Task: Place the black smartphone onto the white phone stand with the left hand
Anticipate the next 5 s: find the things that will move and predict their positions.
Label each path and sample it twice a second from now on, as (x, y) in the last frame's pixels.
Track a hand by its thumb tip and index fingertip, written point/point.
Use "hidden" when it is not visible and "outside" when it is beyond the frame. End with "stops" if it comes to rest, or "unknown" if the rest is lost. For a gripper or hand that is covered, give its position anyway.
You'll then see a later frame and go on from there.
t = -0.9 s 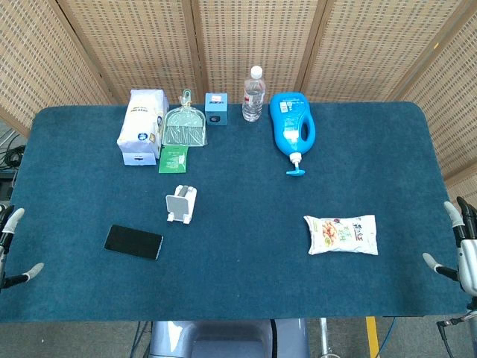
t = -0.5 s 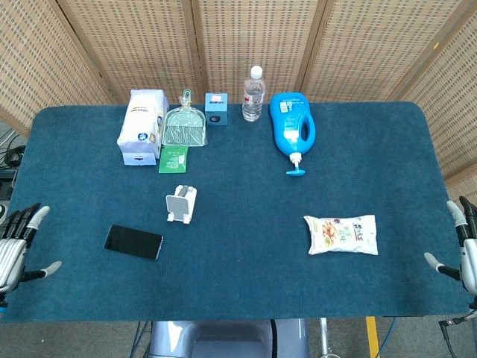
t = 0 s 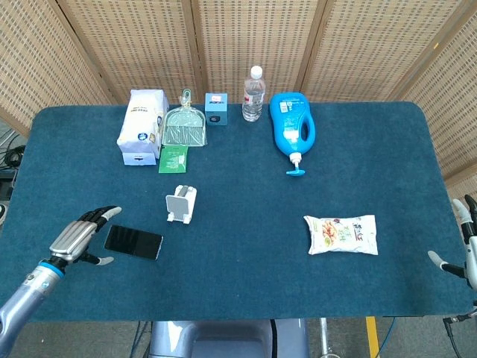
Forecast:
black smartphone: (133, 242) (133, 242) (133, 242) (133, 242) (133, 241) (130, 237) (135, 220) (149, 192) (158, 189) (167, 195) (173, 197)
left robot hand: (113, 259)/(120, 209) (125, 254)/(136, 211) (129, 259)/(140, 220) (131, 258)/(141, 223) (131, 256)/(139, 226) (129, 252)/(136, 222) (129, 233)/(140, 205) (140, 201)/(162, 188) (149, 193)/(176, 192) (157, 195)/(184, 194) (162, 195)/(190, 192)
right robot hand: (429, 252)/(455, 200) (429, 252)/(454, 200) (429, 251)/(455, 199) (429, 251)/(454, 199) (429, 251)/(454, 198) (429, 251)/(454, 199) (430, 249)/(456, 198) (438, 247)/(465, 196) (440, 246)/(469, 195) stops

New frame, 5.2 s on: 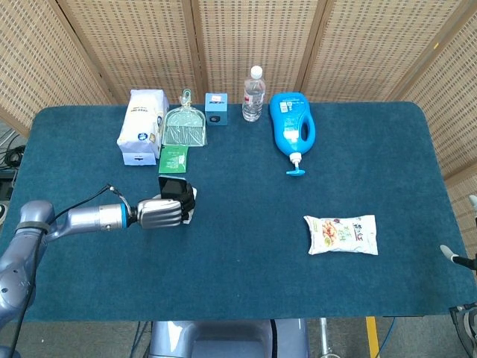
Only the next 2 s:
left robot hand: (163, 195)/(192, 192) (162, 199)/(192, 192) (166, 201)/(197, 197) (134, 203)/(150, 185) (82, 203)/(73, 152)

